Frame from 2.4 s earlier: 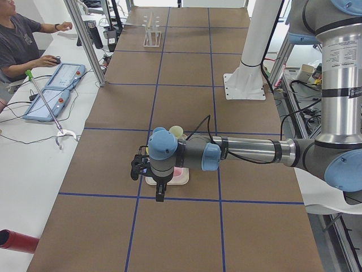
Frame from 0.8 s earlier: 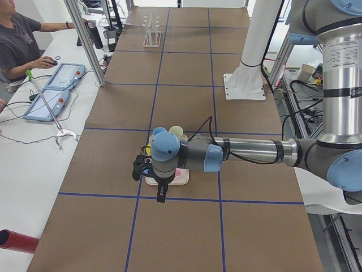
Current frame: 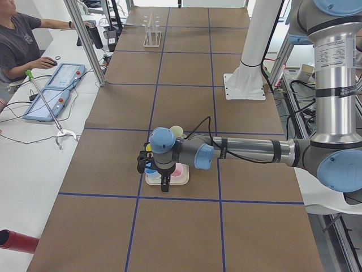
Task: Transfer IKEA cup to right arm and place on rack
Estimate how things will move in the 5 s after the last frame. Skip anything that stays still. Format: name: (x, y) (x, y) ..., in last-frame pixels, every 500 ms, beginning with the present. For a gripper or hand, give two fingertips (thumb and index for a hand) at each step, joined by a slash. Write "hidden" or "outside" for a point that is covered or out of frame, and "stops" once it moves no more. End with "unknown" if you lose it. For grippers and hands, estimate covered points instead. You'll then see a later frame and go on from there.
pink cup: (178, 173) (178, 173) (178, 173) (178, 173) (175, 171) (172, 168) (160, 144) (148, 118) (149, 89) (155, 76) (161, 63)
hand on the right: (87, 27)/(92, 25) (87, 27)/(92, 25) (87, 27)/(92, 25) (87, 27)/(92, 25) (87, 27)/(92, 25) (87, 27)/(92, 25) (87, 27)/(91, 25) (86, 27)/(90, 26) (75, 39)/(79, 39) stops
robot's left gripper: (166, 188)/(169, 169) (171, 186)/(172, 168) (173, 186)/(175, 169) (174, 187)/(176, 173) (175, 179)/(175, 177) (170, 175)/(170, 175) (162, 158)/(162, 158) (152, 121)/(152, 120) (154, 89)/(154, 89) (162, 76)/(162, 76) (165, 70)/(164, 70)
robot's right gripper: (180, 10)/(179, 6) (180, 11)/(179, 7) (180, 11)/(179, 8) (180, 12)/(179, 8) (180, 12)/(179, 8) (180, 13)/(178, 9) (178, 15)/(176, 12) (172, 18)/(172, 17) (171, 23)/(171, 22) (170, 24)/(171, 25) (168, 23)/(170, 25)

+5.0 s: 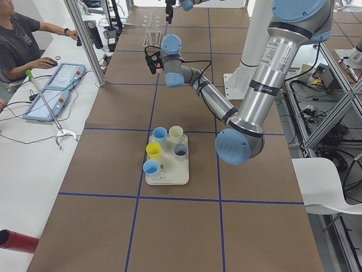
pink cup: (162, 62) (161, 60) (160, 57) (161, 56) (167, 49) (174, 39) (178, 32) (181, 25) (182, 21) stops
robot's left gripper: (164, 70)/(164, 69) (164, 67)/(163, 67) (164, 64)/(164, 64) (165, 63)/(165, 63) (171, 55)/(170, 55) (179, 45)/(178, 45) (187, 35)/(187, 35) (189, 28)/(189, 28) (189, 26)/(188, 26) stops
robot's right gripper: (168, 23)/(170, 25) (163, 21)/(166, 25) (161, 23)/(166, 29) (166, 23)/(171, 31) (170, 19)/(174, 30) (172, 16)/(176, 29) (175, 14)/(178, 29) (179, 10)/(181, 26) (180, 8)/(182, 25) stops

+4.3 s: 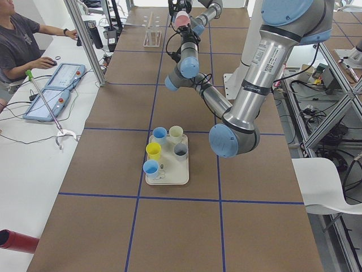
pink cup: (182, 20) (183, 19) (184, 19) (184, 19) (184, 19) (184, 19) (179, 20) (173, 22) (167, 20) (161, 12) (160, 12)
hand on the left: (50, 60)/(55, 62) (50, 60)/(55, 62) (50, 60)/(54, 62) (47, 59)/(51, 61) (35, 57)/(39, 59) (30, 68)/(33, 69) (30, 67)/(33, 69) (30, 66)/(34, 67) (30, 64)/(34, 66) stops
hand on the right: (74, 38)/(78, 39) (69, 38)/(73, 39) (64, 38)/(69, 39) (56, 42)/(61, 42) (37, 56)/(41, 57) (33, 63)/(37, 64) (32, 63)/(37, 63) (32, 63)/(37, 63) stops
robot's left gripper: (189, 26)/(188, 25) (190, 26)/(190, 26) (191, 25)/(191, 25) (191, 25)/(190, 24) (191, 25)/(190, 25) (193, 26)/(188, 23) (193, 34)/(181, 24) (186, 55)/(176, 43) (172, 77)/(164, 62) (154, 91)/(148, 74) (147, 100)/(143, 83)
robot's right gripper: (182, 8)/(184, 25) (182, 8)/(184, 26) (183, 9)/(185, 27) (184, 10)/(185, 27) (184, 12)/(185, 25) (184, 12)/(185, 25) (183, 10)/(184, 23) (175, 14)/(176, 24) (167, 16)/(167, 23) (162, 9)/(162, 12) (161, 11)/(160, 11)

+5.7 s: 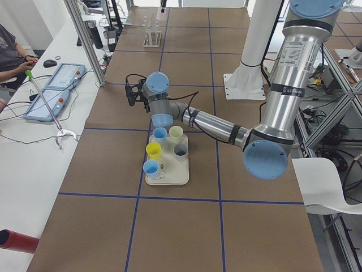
pink cup: (161, 14) (161, 17) (160, 19) (159, 21) (158, 23) (157, 25) (157, 27) (157, 28) stops
hand on the left: (31, 62)/(34, 64) (30, 61)/(34, 64) (29, 60)/(34, 63) (28, 59)/(34, 62) (28, 57)/(33, 61) (28, 56)/(33, 60) (27, 55)/(32, 59) (25, 54)/(31, 57) stops
hand on the right: (33, 60)/(38, 60) (32, 60)/(38, 60) (32, 59)/(38, 59) (31, 58)/(37, 58) (31, 56)/(37, 56) (31, 55)/(37, 55) (30, 54)/(36, 54) (29, 53)/(35, 52) stops
robot's left gripper: (145, 107)/(141, 90) (146, 109)/(142, 92) (146, 109)/(142, 93) (146, 109)/(142, 93) (146, 109)/(142, 93) (146, 109)/(142, 93) (146, 109)/(142, 92) (146, 109)/(142, 93) (149, 124)/(148, 107) (157, 150)/(158, 133) (163, 164)/(164, 147)
robot's right gripper: (163, 14)/(162, 12) (163, 17)/(161, 15) (160, 20)/(158, 17) (159, 22)/(157, 19) (160, 24)/(158, 21) (159, 26)/(158, 23) (158, 27)/(157, 24) (159, 27)/(156, 23) (160, 23)/(158, 19) (165, 21)/(162, 17) (166, 21)/(163, 17)

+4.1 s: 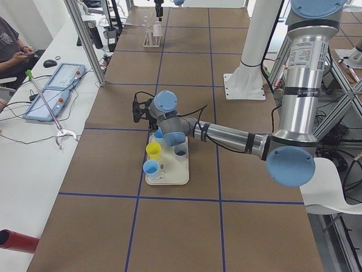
light blue cup: (151, 169) (151, 169) (151, 169) (151, 169) (151, 169) (151, 169) (151, 169) (151, 156) (150, 142) (149, 127) (153, 102)
robot's left gripper: (150, 127)/(149, 110) (158, 152)/(159, 135) (163, 166)/(164, 149) (154, 177)/(157, 161) (146, 181)/(149, 164) (148, 183)/(150, 168) (152, 179)/(153, 172) (154, 171)/(154, 171) (146, 161)/(146, 160) (150, 136)/(150, 135) (157, 107)/(156, 106)
robot's right gripper: (161, 23)/(158, 19) (165, 21)/(162, 17) (166, 21)/(163, 17) (166, 21)/(163, 17) (166, 21)/(163, 17) (166, 21)/(163, 17) (166, 21)/(163, 17) (166, 21)/(163, 17) (166, 20)/(164, 17) (166, 18)/(165, 15) (168, 16)/(168, 15)

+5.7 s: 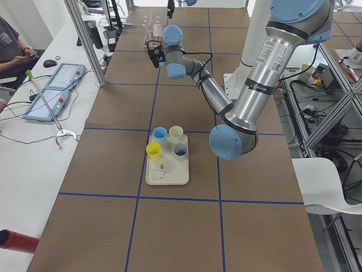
light blue cup: (164, 60) (176, 47) (185, 35) (191, 27) (193, 23) (196, 19) stops
hand on the right: (29, 54)/(36, 54) (31, 55)/(37, 55) (33, 57)/(38, 57) (34, 59)/(39, 59) (33, 61)/(38, 61) stops
robot's left gripper: (167, 65)/(167, 64) (181, 47)/(181, 47) (191, 37)/(191, 36) (193, 32)/(193, 31) (196, 28)/(196, 28) (200, 24)/(199, 23) (201, 22)/(200, 21) (201, 23)/(200, 22) stops
robot's right gripper: (169, 18)/(170, 20) (172, 18)/(173, 23) (177, 13)/(177, 22) (185, 12)/(186, 25) (189, 10)/(191, 25) (191, 10)/(193, 25) (193, 11)/(194, 26) stops

